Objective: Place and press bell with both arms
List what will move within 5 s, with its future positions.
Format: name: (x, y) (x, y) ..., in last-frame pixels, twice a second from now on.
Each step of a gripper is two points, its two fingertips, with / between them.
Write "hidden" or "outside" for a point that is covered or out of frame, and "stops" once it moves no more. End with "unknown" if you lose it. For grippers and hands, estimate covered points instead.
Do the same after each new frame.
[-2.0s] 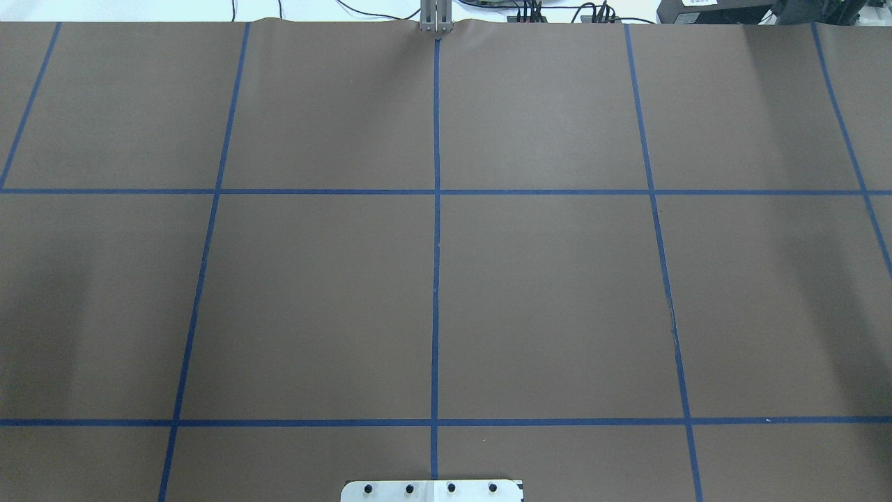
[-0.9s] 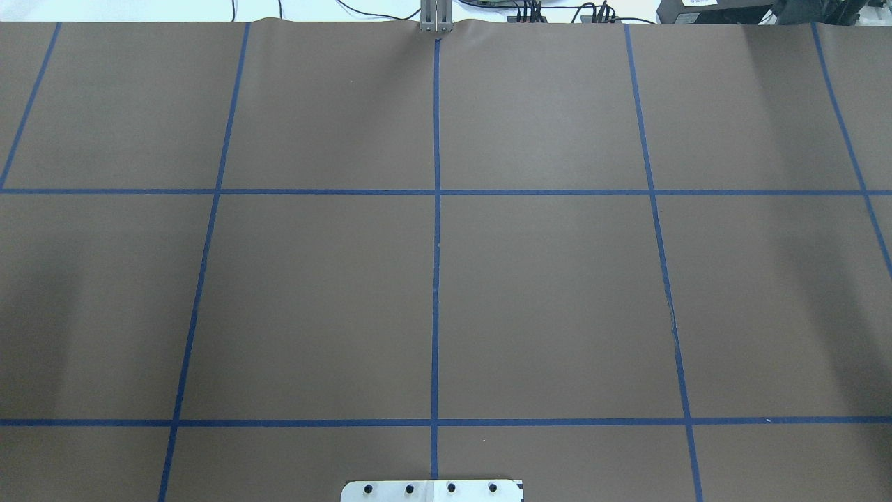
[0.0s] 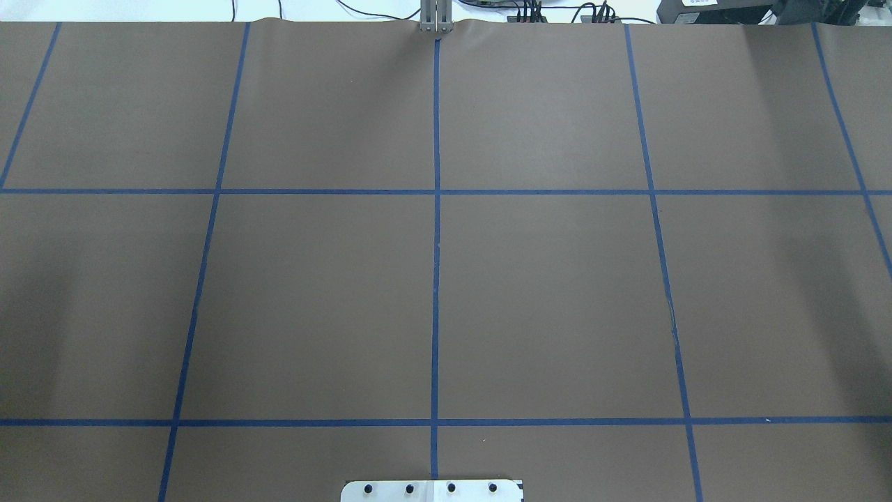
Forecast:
light blue call bell: hidden hidden hidden hidden (65, 330) (184, 265) (326, 219) (399, 220) (418, 223) (427, 227) (435, 230)
robot's left gripper: outside outside outside outside (20, 357)/(58, 363) (170, 259)/(210, 261) (313, 217)/(352, 217) (389, 223)/(425, 220) (414, 231)/(449, 226) (411, 231)/(460, 226) (389, 182)/(439, 176)

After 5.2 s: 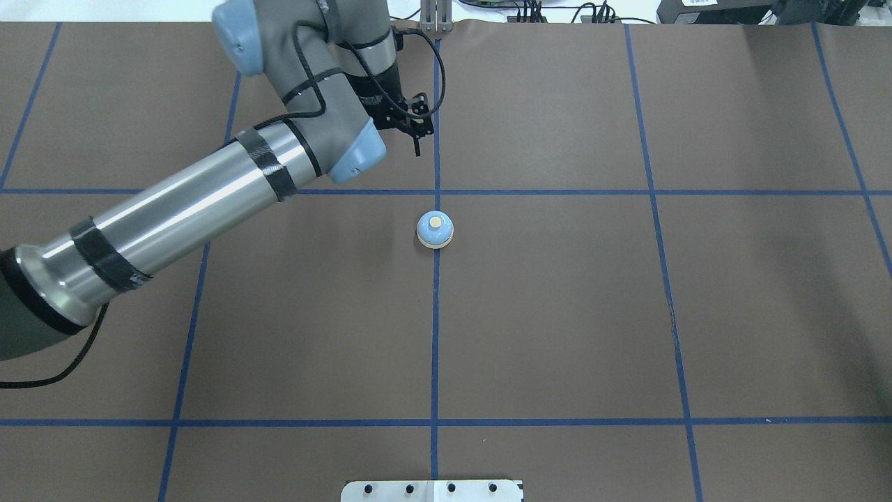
robot's left gripper: (358, 154)/(411, 148) (206, 91)/(261, 91) (5, 90)/(58, 104) outside outside outside stops
robot's right gripper: outside (840, 175)/(888, 169) (728, 161)/(777, 162) (603, 157)/(662, 159) (487, 194)/(546, 195) (425, 213)/(473, 211) (434, 215)/(443, 214) (438, 218)/(438, 218) (439, 224)/(439, 224) (437, 226)/(437, 226) (426, 218)/(426, 218)

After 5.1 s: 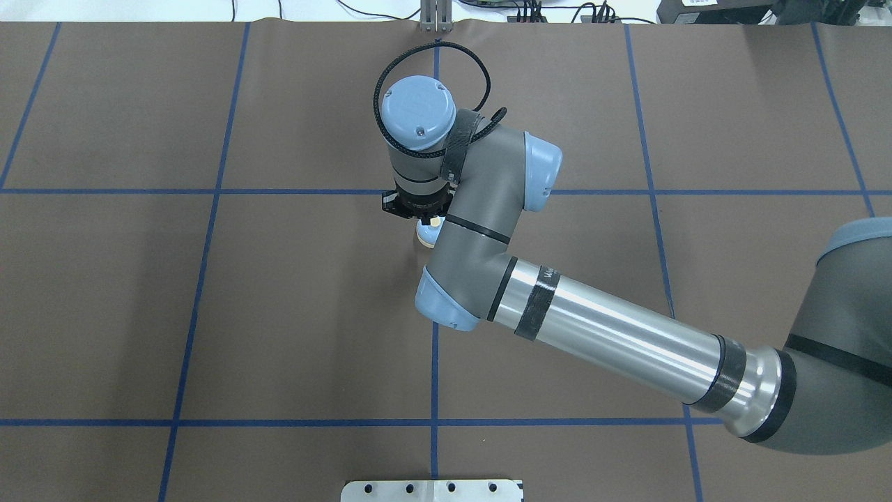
robot's right gripper: (426, 216)/(426, 216) (443, 172)/(457, 172) (536, 123)/(590, 119) (712, 100)/(768, 94) (880, 140)/outside outside outside outside stops

